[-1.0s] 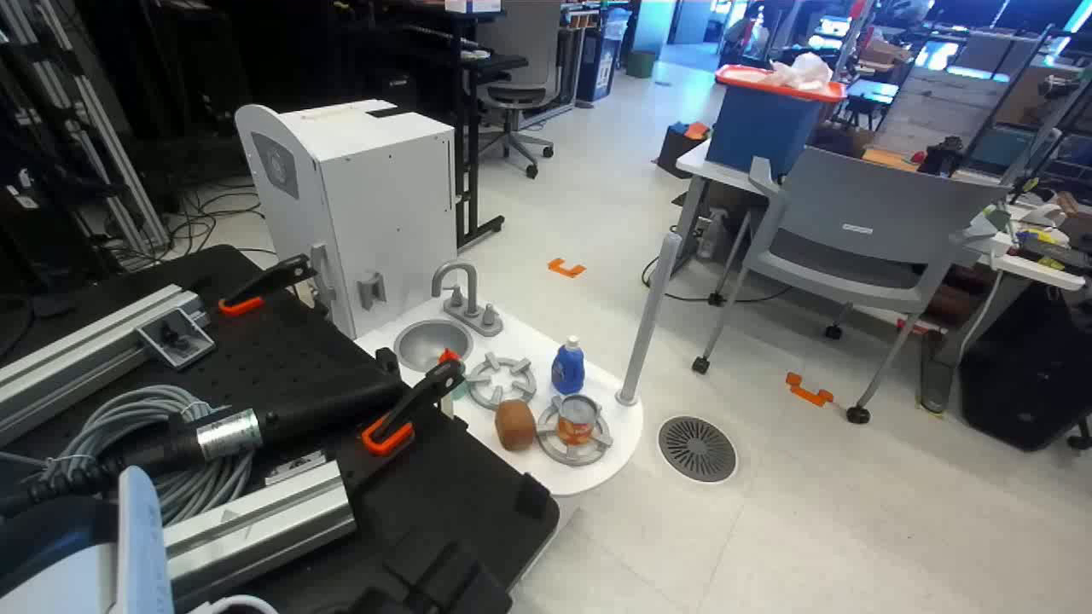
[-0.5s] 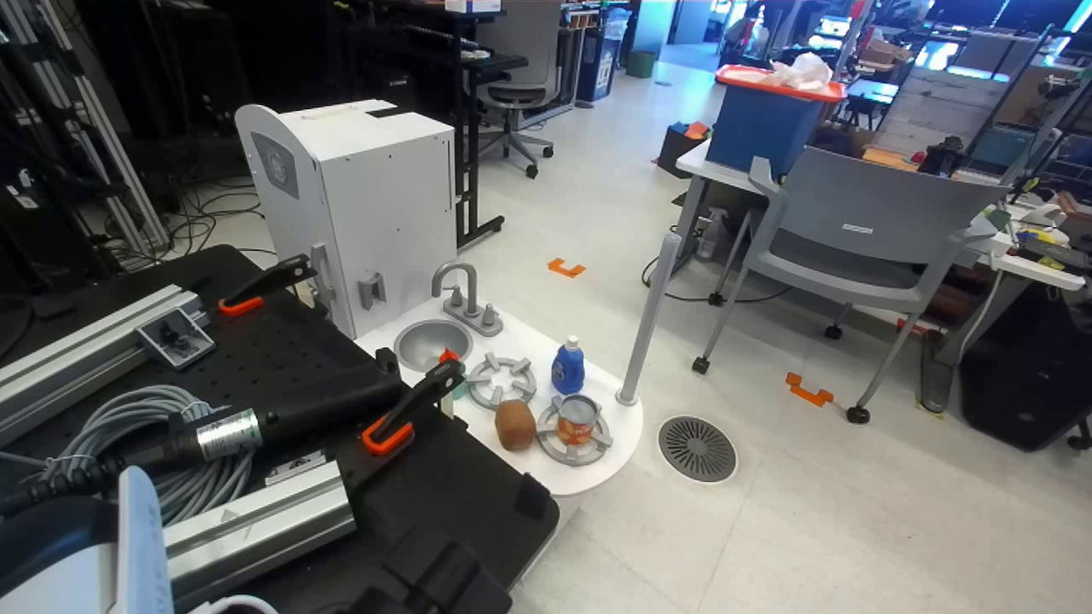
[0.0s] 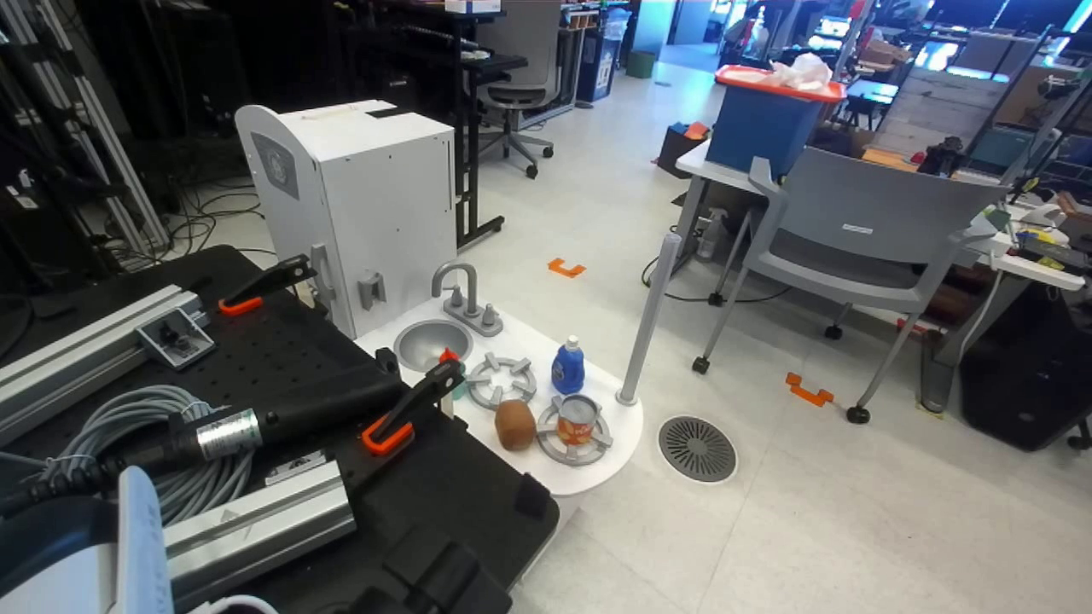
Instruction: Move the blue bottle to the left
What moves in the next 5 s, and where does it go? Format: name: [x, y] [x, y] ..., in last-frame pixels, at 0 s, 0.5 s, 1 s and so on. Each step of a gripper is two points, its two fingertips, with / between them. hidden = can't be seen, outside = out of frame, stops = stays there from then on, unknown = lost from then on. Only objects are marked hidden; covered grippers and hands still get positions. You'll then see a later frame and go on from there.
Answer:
blue bottle: [568, 367] [568, 367] [568, 367] [568, 367] [568, 367] [568, 367] [569, 369] [562, 361] [548, 347] [535, 332] [535, 328]
gripper: outside [499, 158]/[464, 126] [543, 253]/[520, 224] [569, 312]/[550, 283] [578, 346]/[563, 318] [576, 348]/[565, 326] [576, 352]/[572, 344] [555, 326]/[552, 319] [521, 293]/[517, 286] [535, 310]/[530, 304] [537, 308]/[532, 302]

